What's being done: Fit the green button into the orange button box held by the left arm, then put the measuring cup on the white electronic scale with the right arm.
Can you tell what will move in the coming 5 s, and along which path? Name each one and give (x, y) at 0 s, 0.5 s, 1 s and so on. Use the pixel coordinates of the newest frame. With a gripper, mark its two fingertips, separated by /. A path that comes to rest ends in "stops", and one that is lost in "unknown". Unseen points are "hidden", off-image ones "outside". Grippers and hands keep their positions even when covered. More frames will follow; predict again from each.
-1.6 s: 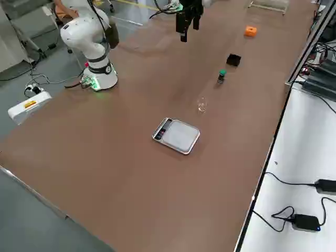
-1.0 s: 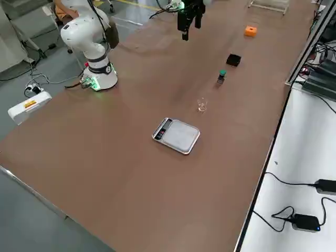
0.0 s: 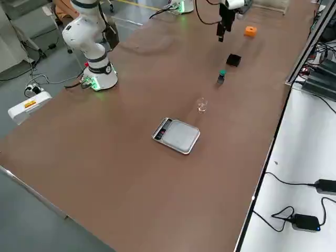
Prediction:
green push button: (222, 77) (222, 77) (222, 77) (222, 77) (222, 77) (222, 77) (223, 73) (227, 63) (232, 54) (234, 49) (234, 52)
orange button box: (251, 31) (251, 31) (251, 31) (251, 31) (251, 31) (251, 31) (251, 31) (251, 31) (251, 31) (253, 29) (258, 24)
left gripper: (220, 41)/(228, 31) (220, 52)/(228, 43) (219, 63)/(227, 55) (219, 73)/(227, 65) (219, 76)/(226, 68) (220, 79)/(225, 72) (222, 75)/(225, 70) (226, 65)/(229, 61) (231, 55)/(233, 51) (233, 50)/(236, 46) (233, 52)/(236, 48)
right gripper: outside outside outside (251, 25)/(254, 19) (250, 29)/(253, 23) (249, 31)/(252, 26) (249, 33)/(252, 27) (249, 34)/(252, 27) (250, 34)/(252, 28) (252, 33)/(255, 26) (258, 28)/(260, 21)

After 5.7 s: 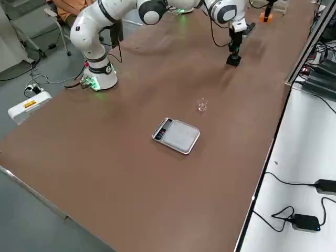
orange button box: (266, 17) (265, 17) (265, 17) (265, 17) (266, 17) (259, 24) (253, 31) (246, 37) (243, 41) (241, 44) (238, 47)
left gripper: (234, 55)/(236, 51) (233, 55)/(236, 52) (233, 55)/(236, 52) (233, 56)/(236, 52) (231, 57)/(238, 50) (231, 50)/(240, 43) (231, 44)/(241, 36) (220, 34)/(231, 25) (200, 34)/(213, 24) (182, 37)/(196, 26) (184, 42)/(197, 31)
right gripper: (265, 22)/(267, 14) (265, 22)/(267, 14) (265, 22)/(267, 14) (265, 22)/(267, 14) (266, 21)/(268, 14) (259, 28)/(261, 21) (252, 36)/(255, 27) (244, 42)/(247, 33) (241, 46)/(244, 37) (240, 49)/(242, 40) (237, 51)/(240, 43)

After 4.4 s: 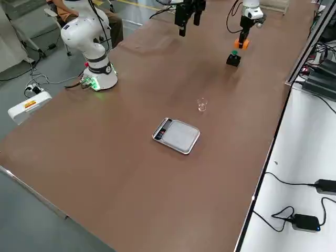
orange button box: (242, 44) (239, 46) (237, 49) (236, 50) (235, 51) stops
left gripper: (182, 36)/(196, 25) (184, 41)/(197, 30) (187, 50)/(199, 38) (196, 73)/(206, 61) (201, 89)/(211, 78) (202, 94)/(209, 85) (203, 100)/(208, 92) (203, 102)/(206, 94) (203, 102)/(203, 96) (203, 103)/(201, 98) (204, 103)/(201, 98)
right gripper: (240, 48)/(243, 39) (237, 51)/(240, 42) (235, 53)/(238, 45) (234, 54)/(237, 46) (234, 55)/(237, 46) stops

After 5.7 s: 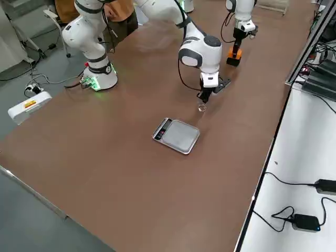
clear measuring cup: (202, 105) (202, 104) (202, 103) (199, 106) (195, 108) (189, 117) (182, 130) stops
left gripper: (205, 103)/(201, 98) (205, 102)/(201, 97) (205, 101)/(201, 97) (201, 103)/(197, 98) (198, 105)/(194, 100) (192, 113)/(188, 107) (185, 125)/(181, 119) (185, 126)/(181, 120) (184, 127)/(181, 121) stops

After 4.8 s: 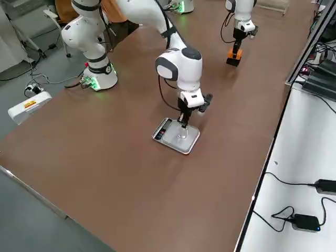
left gripper: (184, 128)/(181, 122) (183, 130)/(181, 123) (183, 130)/(182, 122) (182, 127)/(183, 119) (182, 122)/(186, 113) (185, 110)/(191, 99) (186, 83)/(193, 71) (187, 56)/(196, 44) (188, 45)/(198, 32) stops
right gripper: (234, 58)/(237, 49) (234, 58)/(237, 49) (234, 58)/(237, 49) (235, 57)/(237, 48) (237, 54)/(239, 46) (239, 49)/(242, 41) (239, 46)/(242, 39) (239, 44)/(242, 37) (239, 44)/(241, 39) (238, 47)/(240, 43) (237, 50)/(239, 46)

